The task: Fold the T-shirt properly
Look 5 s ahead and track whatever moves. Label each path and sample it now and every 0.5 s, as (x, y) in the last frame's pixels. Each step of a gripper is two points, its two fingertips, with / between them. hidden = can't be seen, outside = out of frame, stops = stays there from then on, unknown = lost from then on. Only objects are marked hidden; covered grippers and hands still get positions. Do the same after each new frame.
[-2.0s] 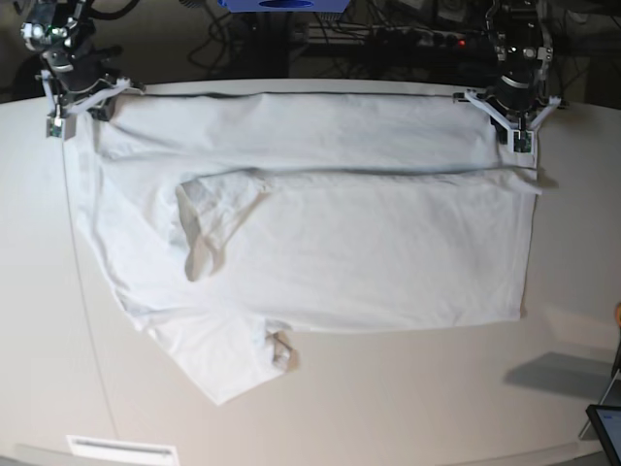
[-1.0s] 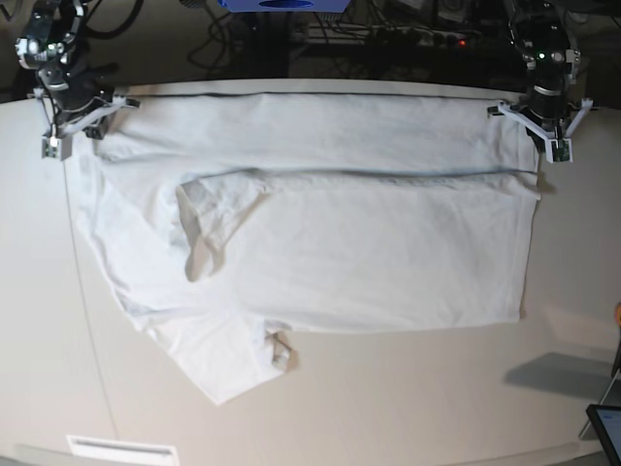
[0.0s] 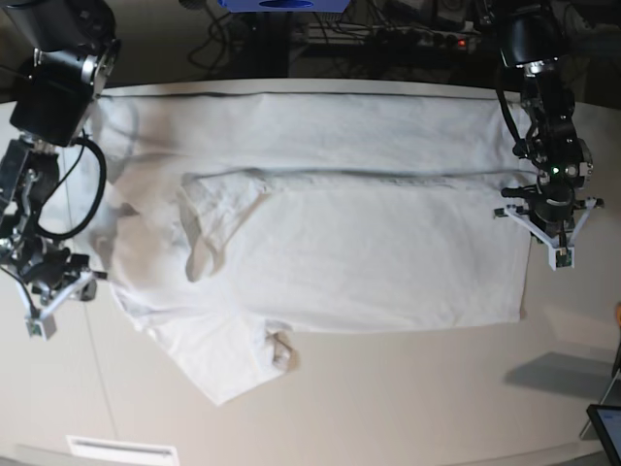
robot's left gripper: (536, 230)/(535, 230) (549, 240)/(533, 242) (550, 243)/(534, 245) (553, 248)/(536, 250) (570, 242)/(555, 247) (564, 252)/(544, 260) (554, 273)/(511, 290) (540, 285)/(501, 307) (523, 289)/(479, 303) (505, 294)/(495, 297) (519, 279)/(517, 280)
robot's right gripper: (98, 292)/(87, 290) (136, 336)/(97, 332) (136, 321)/(104, 309) (145, 317)/(116, 305) (156, 314)/(130, 303) (145, 300)/(141, 299) stops

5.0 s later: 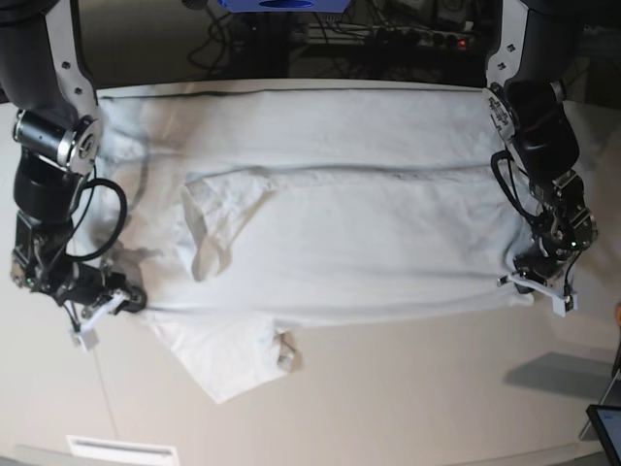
white T-shirt: (300, 215) (300, 217) (296, 223) (292, 230) (289, 220) (285, 207) (283, 200) (281, 188) (281, 180) stops
robot's left gripper: (519, 279)/(517, 280) (533, 287)/(531, 287) (527, 297)/(525, 297) (520, 301)/(518, 301) (525, 289)/(523, 289) (524, 257)/(522, 256) (524, 241)/(522, 240) (517, 238)/(514, 237) (513, 223)/(511, 223) (503, 219)/(501, 219) (528, 227)/(505, 219)
robot's right gripper: (144, 302)/(142, 301) (144, 318)/(143, 318) (130, 335)/(129, 335) (113, 329)/(111, 329) (99, 303)/(97, 303) (104, 285)/(102, 285) (86, 271)/(84, 271) (80, 234)/(78, 234) (98, 206)/(96, 206) (100, 196)/(98, 196) (91, 193)/(79, 192)

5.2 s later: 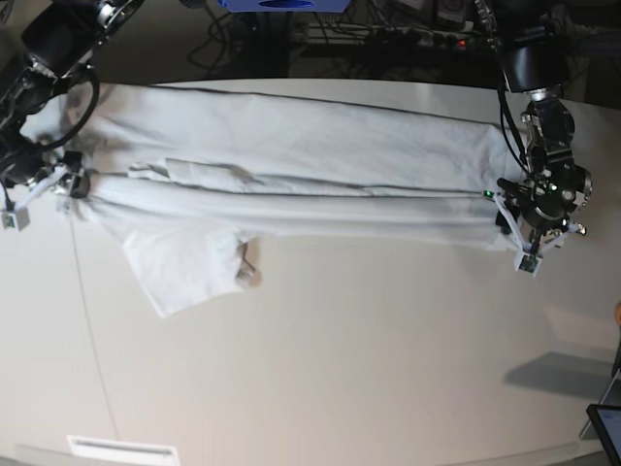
white T-shirt: (278, 176) (278, 175) (284, 175) (284, 175) (285, 174) (287, 172) (289, 171) (289, 170) (292, 166) stops
robot's left gripper: (528, 227)/(505, 218) (532, 226)/(509, 217) (551, 247)/(526, 240) (522, 228)/(516, 226) (554, 212)/(549, 211) (561, 207)/(555, 206) (561, 209)/(556, 208) (561, 209)/(555, 208) (558, 204)/(553, 203) (559, 209)/(553, 208) (558, 209)/(552, 208)
robot's right gripper: (87, 191)/(55, 185) (48, 187)/(16, 172) (102, 268)/(59, 276) (122, 286)/(120, 286) (173, 300)/(135, 305) (211, 300)/(174, 303) (191, 283)/(190, 283) (163, 275)/(162, 276) (198, 214)/(197, 214) (208, 157)/(207, 157) (196, 118)/(194, 118)

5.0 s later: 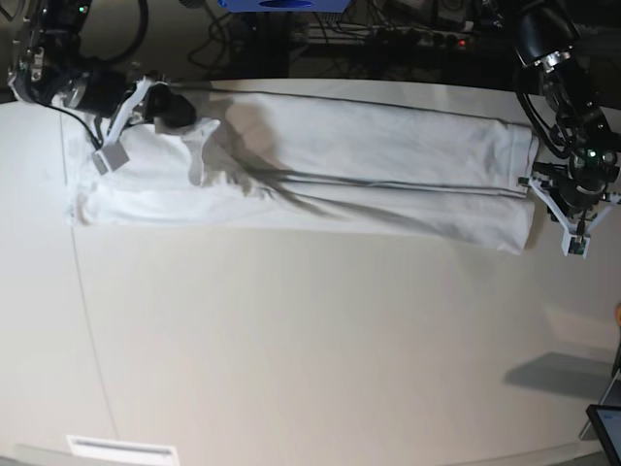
robot's left gripper: (558, 209)/(552, 208) (558, 209)/(552, 208) (559, 214)/(553, 213) (557, 242)/(552, 242) (572, 251)/(566, 250) (545, 232)/(540, 231) (545, 232)/(540, 230) (543, 224)/(538, 223) (545, 224)/(539, 223) (548, 237)/(542, 236) (537, 256)/(519, 254)
robot's right gripper: (196, 118)/(194, 118) (177, 117)/(175, 118) (190, 121)/(172, 125) (189, 159)/(164, 165) (195, 158)/(171, 165) (207, 134)/(206, 135) (227, 70)/(226, 70) (219, 83)/(218, 83) (191, 119)/(190, 119) (183, 141)/(182, 141) (194, 171)/(193, 171)

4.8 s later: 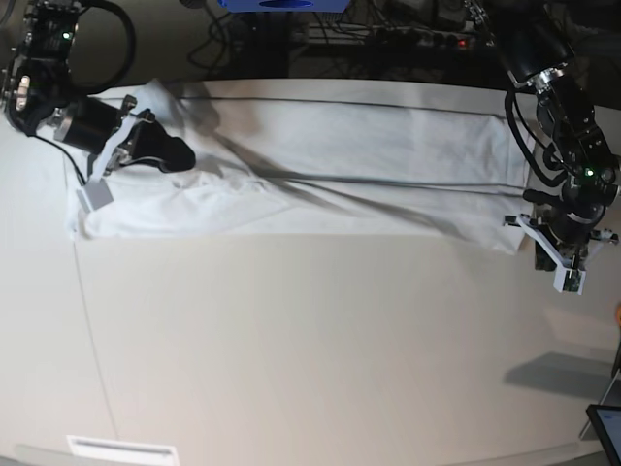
robot's left gripper: (541, 258)/(536, 258) (535, 239)/(513, 235) (528, 221)/(507, 217) (533, 222)/(512, 218) (577, 199)/(556, 195) (588, 143)/(568, 139) (588, 143)/(567, 139) (586, 143)/(566, 139) (565, 245)/(544, 237) (565, 240)/(545, 234) (531, 261)/(512, 257)
robot's right gripper: (195, 162)/(194, 162) (191, 177)/(190, 178) (193, 170)/(192, 171) (186, 178)/(186, 178) (188, 194)/(187, 194) (214, 159)/(213, 160) (339, 151)/(338, 152) (358, 186)/(337, 197) (297, 209)/(274, 217) (273, 200)/(250, 207) (276, 194)/(253, 201)

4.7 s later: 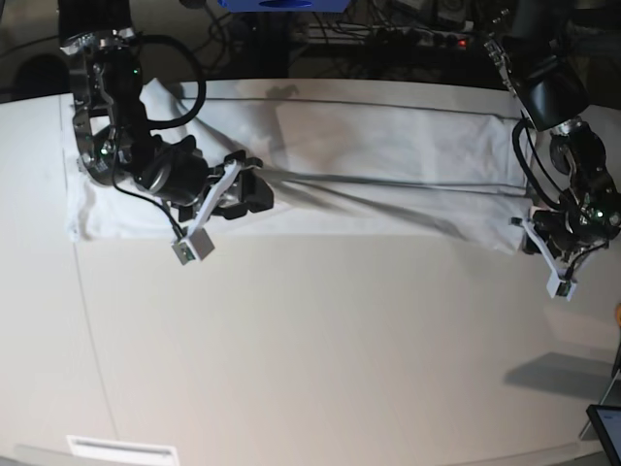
robot's left gripper: (544, 245)/(524, 240) (530, 256)/(511, 252) (525, 254)/(507, 251) (514, 242)/(497, 240) (507, 244)/(500, 244) (521, 253)/(514, 251) (523, 244)/(499, 241) (515, 249)/(504, 248) (519, 243)/(498, 241) (510, 243)/(504, 242) (516, 253)/(515, 253)

